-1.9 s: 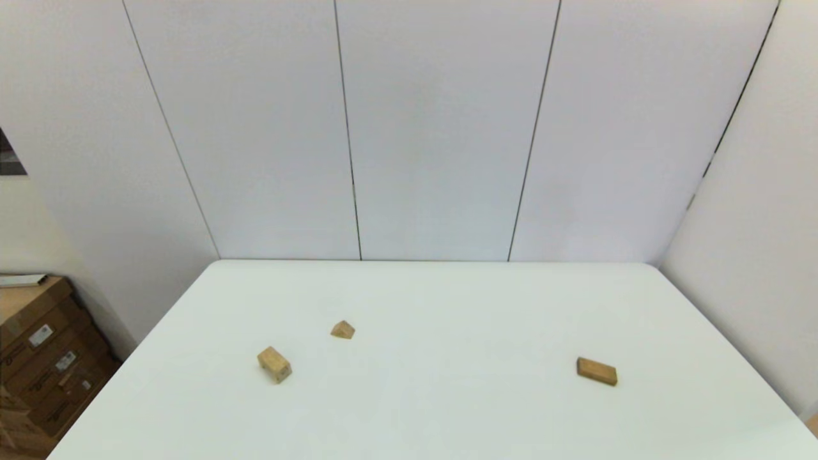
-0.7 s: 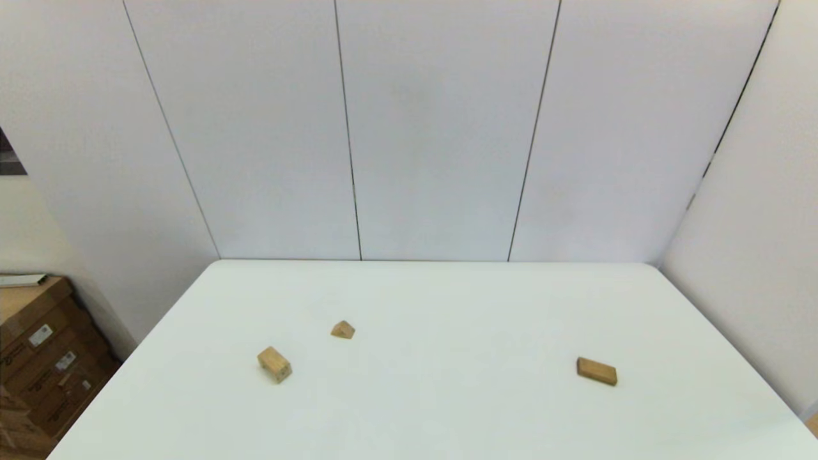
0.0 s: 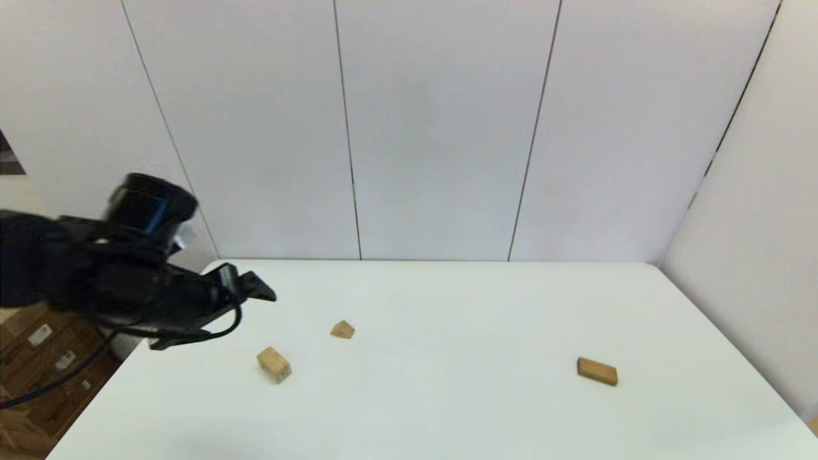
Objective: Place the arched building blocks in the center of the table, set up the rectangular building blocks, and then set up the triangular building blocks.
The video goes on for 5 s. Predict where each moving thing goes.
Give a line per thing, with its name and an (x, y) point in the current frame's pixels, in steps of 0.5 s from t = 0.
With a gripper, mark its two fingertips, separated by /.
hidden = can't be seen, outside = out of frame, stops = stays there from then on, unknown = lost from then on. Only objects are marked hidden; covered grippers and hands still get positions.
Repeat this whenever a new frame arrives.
arched wooden block: (274, 364) (274, 364) (274, 364) (274, 364) (274, 364) (274, 364) (276, 364) (295, 356) (370, 379) (406, 407) (429, 399)
robot's left gripper: (216, 334)/(275, 298) (243, 373)/(295, 336) (245, 380)/(293, 343) (244, 375)/(289, 338) (244, 376)/(289, 341) (254, 374)/(292, 344) (269, 363)/(280, 355) (284, 356)/(295, 347) (367, 375)/(380, 367) (409, 394)/(425, 397) (419, 384)/(426, 398)

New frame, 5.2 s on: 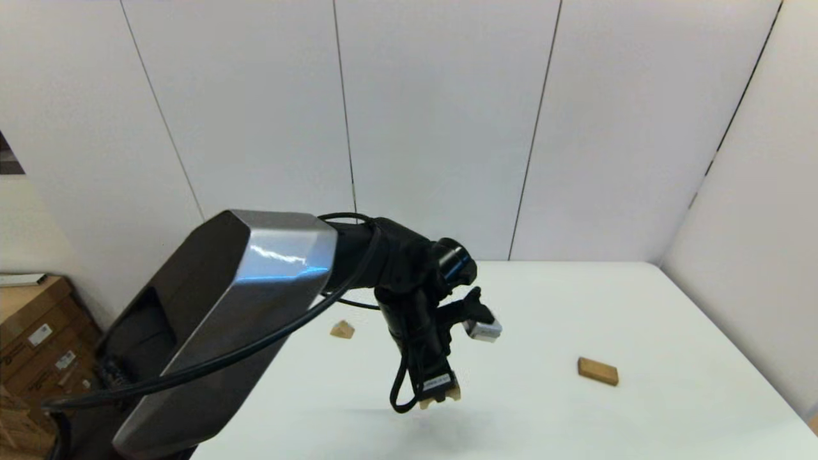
arched wooden block: (438, 392) (448, 407) (458, 422) (468, 436) stops
robot's left gripper: (437, 381)/(441, 396) (451, 412)/(453, 427) (467, 423)/(469, 439) (464, 424)/(466, 440) (464, 423)/(466, 439) (463, 422)/(465, 438) (461, 410)/(468, 452) (469, 382)/(480, 438) (443, 264)/(482, 307) (258, 128)/(327, 140) outside

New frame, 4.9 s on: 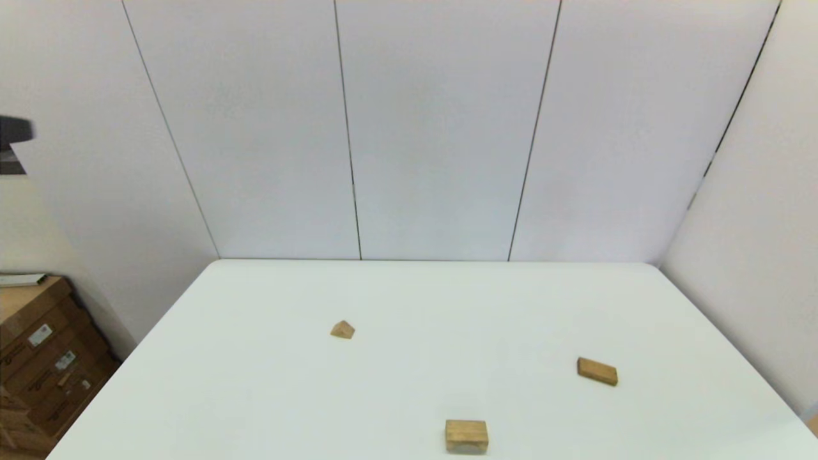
robot's left gripper: outside/(21, 130) outside outside outside outside stops
robot's right gripper: outside outside outside outside outside outside (784, 458)/outside (650, 374)/(717, 372) (621, 361)/(667, 349) (629, 376)/(659, 346) (630, 381)/(646, 340)

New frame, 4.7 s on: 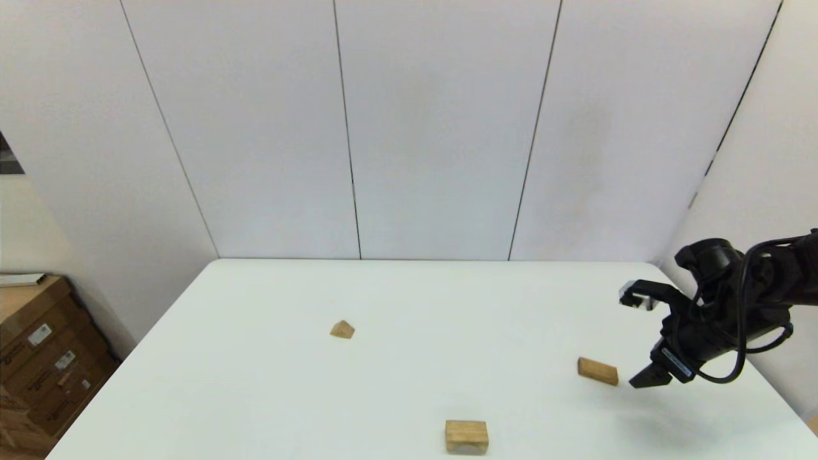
rectangular wooden block: (597, 371) (597, 371) (597, 371) (596, 369) (596, 367) (598, 364) (592, 364) (563, 384) (523, 414) (490, 430) (473, 437)
robot's right gripper: (633, 382)/(658, 347) (622, 380)/(635, 339) (591, 380)/(602, 340) (596, 373)/(600, 355) (599, 370)/(601, 362) (601, 368)/(603, 359) (605, 360)/(606, 350) (567, 389)/(566, 374) (527, 420)/(525, 404) (486, 434)/(484, 418) (477, 442)/(475, 426)

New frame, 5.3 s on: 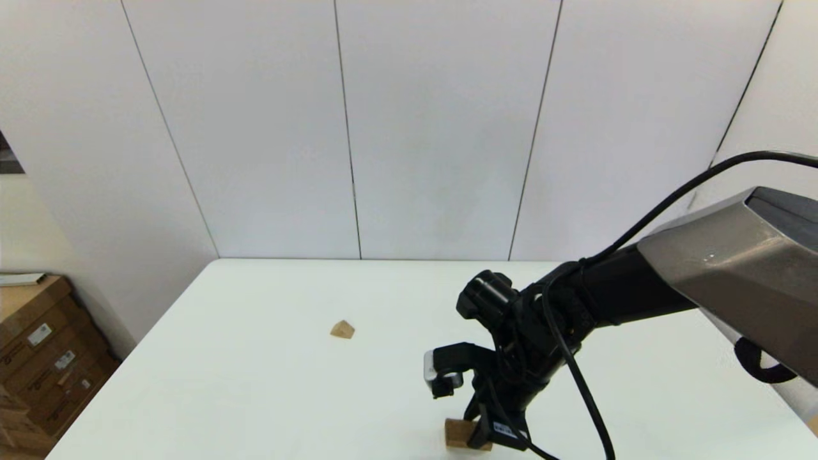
robot's right gripper: (471, 437)/(469, 422) (470, 431)/(468, 416) (476, 426)/(475, 412) (475, 433)/(473, 419) (468, 430)/(467, 416) (468, 426)/(467, 411) (474, 430)/(473, 415) (472, 431)/(471, 416) (473, 430)/(472, 415) (473, 442)/(470, 401) (484, 421)/(482, 365)

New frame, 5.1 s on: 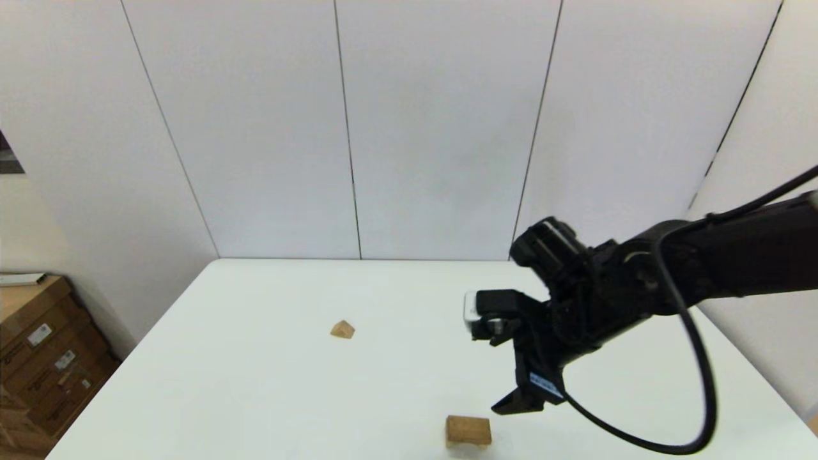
robot's left gripper: outside outside outside outside outside outside outside outside (93, 363)/(168, 355) (288, 292)/(333, 303) (326, 277)/(354, 302)
robot's right gripper: (496, 405)/(496, 345) (603, 341)/(628, 269) outside outside outside outside outside stops

